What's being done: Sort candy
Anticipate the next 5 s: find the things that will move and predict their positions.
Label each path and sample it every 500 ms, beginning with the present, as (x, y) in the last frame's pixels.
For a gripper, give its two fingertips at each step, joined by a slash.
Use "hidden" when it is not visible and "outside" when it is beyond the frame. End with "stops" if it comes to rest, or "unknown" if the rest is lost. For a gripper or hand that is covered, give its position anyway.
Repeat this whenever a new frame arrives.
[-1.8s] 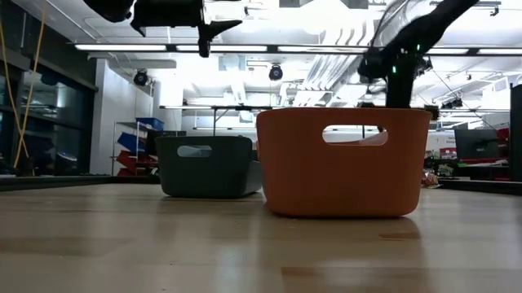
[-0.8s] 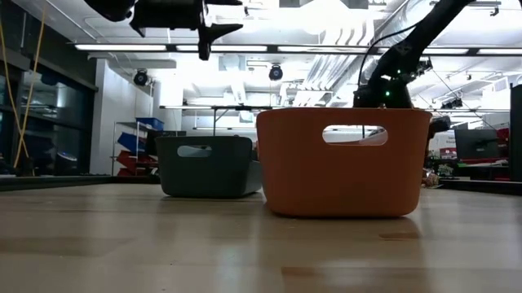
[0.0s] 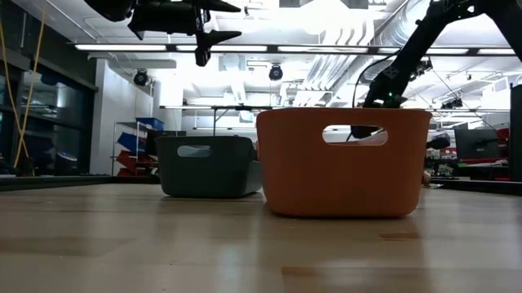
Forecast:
shiny brown wrapped candy: (423, 177) hidden (278, 72) hidden hidden hidden hidden hidden hidden hidden hidden
flat white wrapped candy: (431, 186) (431, 186) (431, 186) (431, 186) (431, 186) (431, 186) (431, 186) (431, 186) (426, 186) (418, 186) (418, 186)
robot's left gripper: (241, 34)/(241, 13) (242, 26)/(241, 5) (238, 19)/outside (237, 18)/outside (237, 20)/outside (233, 25)/(232, 5) (231, 28)/(230, 9) (224, 37)/(225, 20) stops
robot's right gripper: (421, 180)/(423, 179) (382, 139)/(382, 139) (290, 76)/(290, 76) (228, 113)/(230, 116) (319, 112)/(329, 109) (405, 131)/(413, 130) (441, 159)/(441, 159) (441, 172)/(441, 172) (426, 185)/(426, 185) (391, 145)/(391, 145) (423, 180)/(423, 180)

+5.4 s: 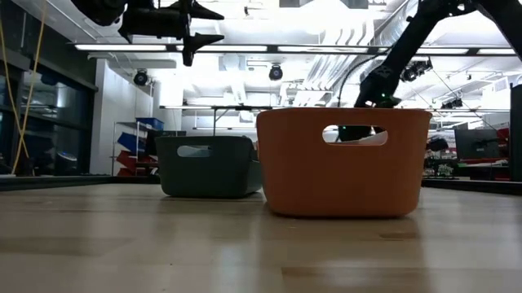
robot's left gripper: (224, 37)/(224, 20) (225, 34)/(224, 16) (225, 34)/(224, 16) (225, 35)/(224, 16) (226, 37)/(227, 19) (233, 9)/outside outside outside (239, 13)/outside (237, 22)/(237, 2) (236, 25)/(236, 5)
robot's right gripper: (414, 187)/(414, 187) (415, 172)/(415, 172) (405, 169)/(406, 169) (400, 185)/(421, 187) (397, 190)/(413, 192) (380, 156)/(380, 156) (314, 126)/(317, 128) (309, 79)/(317, 101) outside outside outside

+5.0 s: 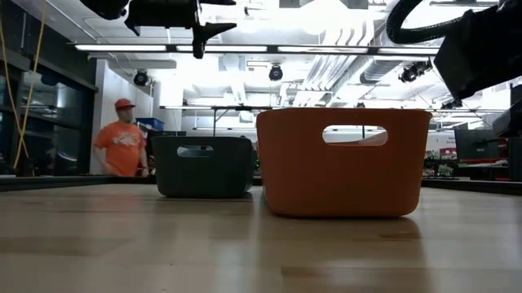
robot's left gripper: (236, 25)/(236, 5) (230, 22)/(230, 2) (224, 17)/outside outside outside (198, 19)/(195, 3) (177, 33)/(177, 33) (174, 63)/(174, 63) (172, 44)/(172, 44) (170, 45)/(170, 45) (158, 60)/(158, 60)
robot's right gripper: outside outside (325, 78)/(325, 78) (234, 114)/(236, 116) (238, 63)/(243, 77) (314, 40)/(315, 43) (315, 12)/(315, 12) (325, 4)/(325, 4) (320, 36)/(320, 36) (364, 65)/(364, 65) (392, 151)/(392, 151)

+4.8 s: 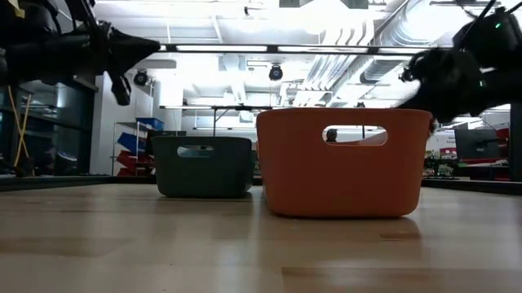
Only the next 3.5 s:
robot's left gripper: (163, 45)/(163, 45) (144, 70)/(144, 70) (135, 76)/(135, 76) stops
robot's right gripper: (378, 117)/(378, 117) (413, 177)/(413, 177) (402, 74)/(402, 74) stops

